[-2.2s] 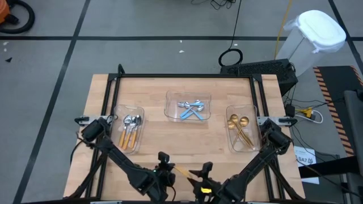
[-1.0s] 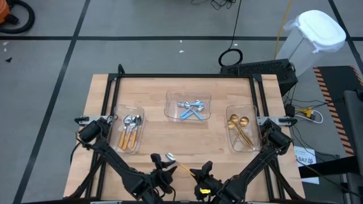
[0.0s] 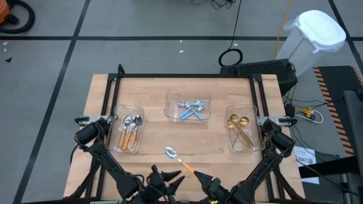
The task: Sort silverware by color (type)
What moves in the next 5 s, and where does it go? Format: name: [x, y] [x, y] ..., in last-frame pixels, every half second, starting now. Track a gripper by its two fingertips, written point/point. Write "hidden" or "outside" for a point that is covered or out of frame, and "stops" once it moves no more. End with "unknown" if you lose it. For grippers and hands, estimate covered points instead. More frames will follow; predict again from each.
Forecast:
silver spoon with yellow handle: [181, 162] [182, 159] [184, 155] [183, 155] [183, 155] [184, 157] [177, 154] [151, 131] [133, 120] [125, 122] [127, 127]
robot's left gripper: [182, 171]/[185, 175] [186, 166]/[189, 169] [189, 164]/[192, 166] [191, 161]/[193, 162] [192, 161]/[193, 161] [191, 162]/[192, 162] [181, 155]/[182, 156] [149, 136]/[150, 137] [134, 126]/[135, 127] [124, 130]/[125, 131] [127, 133]/[128, 134]
robot's right gripper: [194, 172]/[195, 172] [194, 170]/[194, 170] [194, 170]/[194, 170] [194, 169]/[194, 169] [193, 168]/[194, 168] [193, 173]/[194, 170] [200, 188]/[201, 181] [210, 178]/[211, 173] stops

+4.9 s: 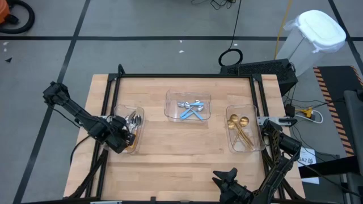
silver spoon with yellow handle: [126, 126] [128, 130] stops
robot's left gripper: [126, 134]/[127, 134] [127, 136]/[128, 136] [126, 135]/[129, 136] [129, 132]/[132, 133] [141, 129]/[143, 131] [151, 124]/[153, 127] [179, 130]/[179, 132] [183, 128]/[183, 128] [189, 137]/[189, 137] [177, 135]/[177, 135] [157, 126]/[157, 126]
robot's right gripper: [213, 178]/[213, 172] [213, 178]/[213, 172] [213, 178]/[213, 172] [213, 176]/[214, 171] [221, 165]/[221, 163] [234, 150]/[234, 150] [234, 142]/[234, 142] [235, 138]/[235, 138] [233, 143]/[233, 143] stops

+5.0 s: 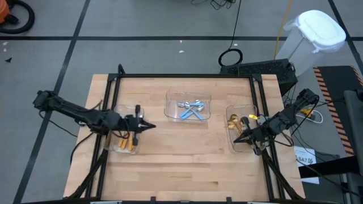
robot's left gripper: [157, 126]/[157, 126] [147, 122]/[147, 122] [146, 123]/[146, 123] [142, 125]/[142, 125] [141, 126]/[141, 126] [142, 124]/[142, 124] stops
robot's right gripper: [234, 143]/[234, 143] [232, 143]/[232, 143] [231, 141]/[231, 141] [230, 139]/[230, 139] [228, 136]/[228, 136] [226, 129]/[226, 129] [226, 127]/[226, 127] stops

